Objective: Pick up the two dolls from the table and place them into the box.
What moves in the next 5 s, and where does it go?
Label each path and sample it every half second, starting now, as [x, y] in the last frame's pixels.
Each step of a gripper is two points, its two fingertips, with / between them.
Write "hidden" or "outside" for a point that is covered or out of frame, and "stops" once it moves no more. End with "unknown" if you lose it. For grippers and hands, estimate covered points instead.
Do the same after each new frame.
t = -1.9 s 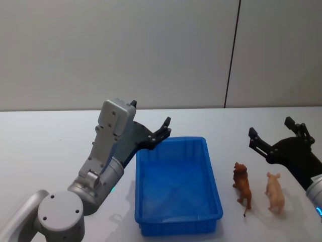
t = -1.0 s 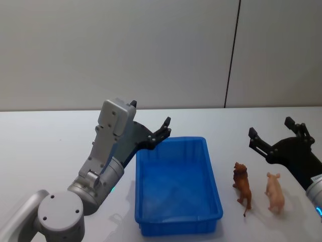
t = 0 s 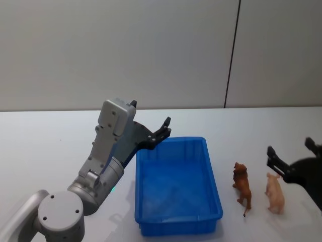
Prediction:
pink toy pig: [275, 193] [275, 193] [275, 193] [274, 192] [273, 191] [272, 190] [278, 176] [278, 144] [252, 123] [221, 120] [193, 143]
robot's right gripper: [270, 151]/[305, 142] [283, 183]/[319, 176] [267, 192]/[300, 183] [259, 196]/[291, 188] [259, 195]/[284, 190] [264, 194]/[276, 192] [269, 183]/[282, 180] [269, 151]/[283, 148] [246, 129]/[259, 124] [211, 128]/[223, 121] [186, 147]/[196, 140]

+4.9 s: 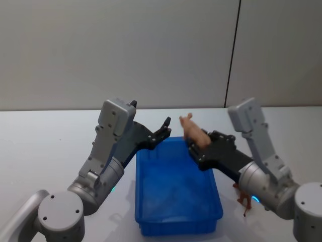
pink toy pig: [195, 133] [187, 185] [195, 193] stops
brown toy lion: [242, 185] [242, 185] [242, 185] [242, 185] [242, 185] [242, 185] [241, 185] [240, 184] [241, 175] [241, 158] [232, 134]
robot's right gripper: [189, 143]/[200, 135] [178, 160]/[192, 150] [172, 169]/[197, 150] [198, 173]/[224, 155] [216, 191]/[244, 176] [231, 199]/[260, 188] [226, 201]/[253, 191] [226, 200]/[244, 193] [234, 194]/[241, 191] [240, 170]/[248, 167] [230, 146]/[237, 142]

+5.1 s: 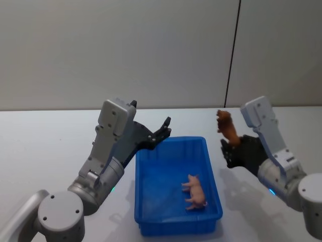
brown toy lion: [228, 131] [199, 137] [162, 180] stops
robot's left gripper: [135, 102]/[167, 118] [135, 102]/[167, 118] [135, 102]/[167, 118] [135, 102]/[167, 118] [135, 102]/[167, 118] [135, 102]/[167, 118] [117, 110]/[148, 126] [90, 141]/[122, 154] [79, 175]/[111, 185] [79, 182]/[109, 190] [76, 190]/[105, 196]
robot's right gripper: [224, 143]/[231, 139] [198, 151]/[204, 146] [169, 176]/[182, 164] [168, 180]/[188, 160] [192, 165]/[215, 147] [226, 156]/[253, 141] [263, 151]/[294, 140] [308, 149]/outside outside outside outside

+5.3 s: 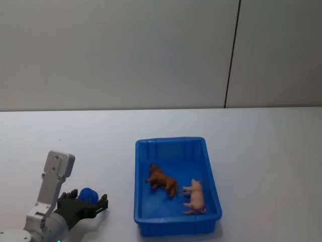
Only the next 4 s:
round blue toy: [89, 199] [89, 199] [91, 188] [100, 164] [122, 142] [138, 138] [146, 162] [153, 186] [158, 200]
robot's left gripper: [76, 190]/[104, 196] [82, 192]/[99, 195] [84, 183]/[98, 186] [89, 150]/[101, 153] [113, 124]/[122, 126] [145, 131]/[151, 133] [159, 141]/[171, 146] [156, 139]/[179, 148] [139, 121]/[166, 129]

